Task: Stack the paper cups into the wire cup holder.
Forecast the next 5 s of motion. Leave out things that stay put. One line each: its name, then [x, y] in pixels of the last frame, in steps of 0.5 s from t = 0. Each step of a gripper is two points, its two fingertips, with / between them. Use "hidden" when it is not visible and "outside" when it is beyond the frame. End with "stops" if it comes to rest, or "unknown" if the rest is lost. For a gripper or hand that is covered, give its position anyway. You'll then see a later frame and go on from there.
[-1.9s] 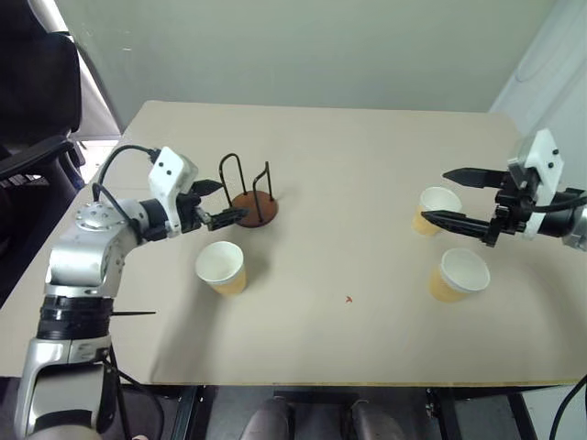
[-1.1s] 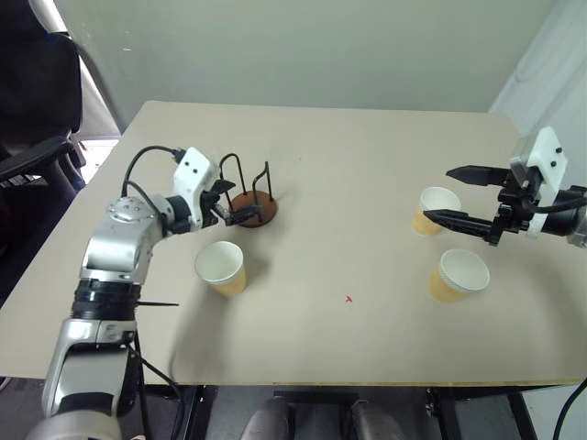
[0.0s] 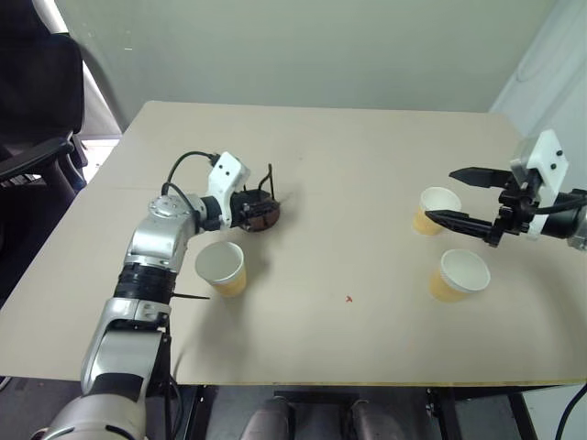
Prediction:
wire cup holder with wooden base: [253, 197] [258, 203] [302, 203] [338, 235] [341, 276] [342, 276] [346, 273] [348, 271] [346, 269] stops
left gripper: [270, 194]/[280, 203] [275, 200]/[279, 203] [317, 208]/[320, 212] [351, 246]/[352, 250] [354, 288]/[354, 292] [356, 289]/[356, 293] [358, 273]/[353, 306] [358, 267]/[350, 312] [352, 243]/[349, 288] [336, 203]/[338, 246] [315, 175]/[323, 217]
right gripper: [449, 175]/[425, 213] [454, 174]/[429, 212] [465, 185]/[442, 226] [474, 195]/[454, 241] [473, 198]/[453, 245] [473, 197]/[452, 244] [473, 198]/[453, 244] [472, 197]/[452, 243] [473, 194]/[452, 240] [475, 192]/[454, 237] [462, 185]/[445, 228]

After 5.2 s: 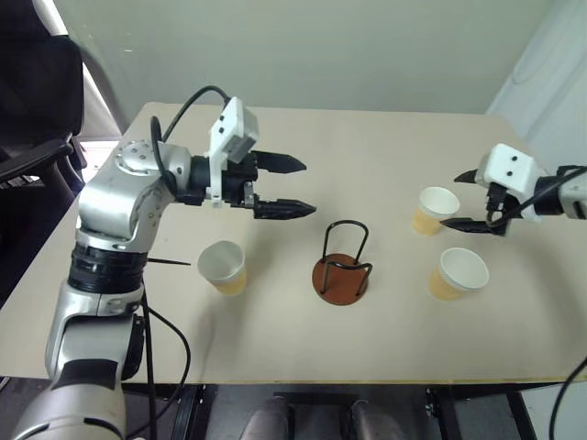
yellow paper cup: [437, 211] [436, 206] [434, 201] [433, 195] [404, 191] [380, 220] [372, 230] [352, 256] [343, 267] stops
left gripper: [307, 168]/[317, 209] [299, 176]/[308, 217] [291, 182]/[299, 224] [283, 189]/[290, 231] [279, 191]/[285, 232] [282, 190]/[288, 231] [280, 191]/[287, 232] [270, 189]/[274, 236] [252, 203]/[251, 255] [223, 244]/[216, 298] [215, 256]/[208, 307]
right gripper: [453, 181]/[439, 222] [445, 185]/[434, 217] [439, 191]/[430, 212] [434, 198]/[427, 208] [409, 203]/[400, 218] [383, 236]/[379, 247] [377, 244]/[373, 257] [367, 216]/[373, 259] [374, 194]/[383, 258] [382, 194]/[396, 262] [385, 195]/[400, 264]

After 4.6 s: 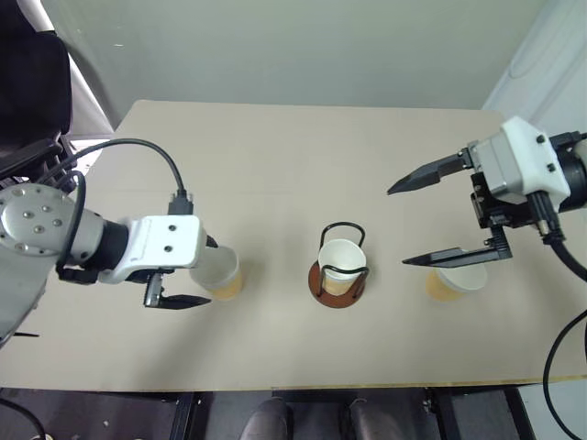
yellow paper cup: [216, 272] [216, 272] [214, 271] [218, 257] [245, 229] [289, 223] [332, 218] [344, 231] [344, 236] [344, 240] [347, 251]
left gripper: [218, 247]/[212, 300] [215, 258]/[207, 309] [212, 271]/[205, 312] [221, 271]/[223, 283] [245, 236]/[252, 245] [285, 229]/[291, 240] [326, 221]/[331, 235] [336, 231]/[340, 248] [336, 237]/[339, 252] [336, 243]/[338, 257] [352, 221]/[342, 255]
right gripper: [387, 192]/[402, 261] [385, 196]/[400, 265] [382, 197]/[397, 267] [384, 197]/[397, 267] [394, 203]/[405, 269] [404, 208]/[410, 270] [413, 213]/[415, 272] [413, 214]/[414, 273] [414, 214]/[414, 273] [415, 214]/[415, 273] [426, 224]/[426, 281]

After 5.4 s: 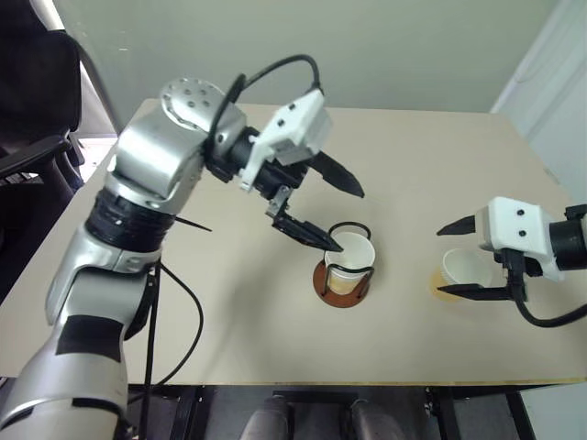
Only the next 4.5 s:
yellow paper cup: [460, 275] [460, 275] [459, 275] [453, 265] [435, 220] [395, 217] [375, 228] [369, 238] [349, 253] [349, 253]
left gripper: [364, 196]/[343, 250] [337, 175]/[327, 233] [317, 178]/[312, 232] [288, 195]/[287, 246] [270, 198]/[272, 245] [267, 198]/[268, 244] [270, 203]/[270, 250] [273, 203]/[273, 251] [273, 203]/[274, 250] [264, 201]/[271, 245]
right gripper: [436, 234]/[437, 289] [460, 250]/[461, 301] [454, 271]/[457, 307] [454, 274]/[448, 285] [439, 234]/[431, 246] [401, 233]/[395, 247] [381, 244]/[377, 257] [375, 249]/[376, 267] [363, 227]/[374, 271] [426, 162]/[403, 203]

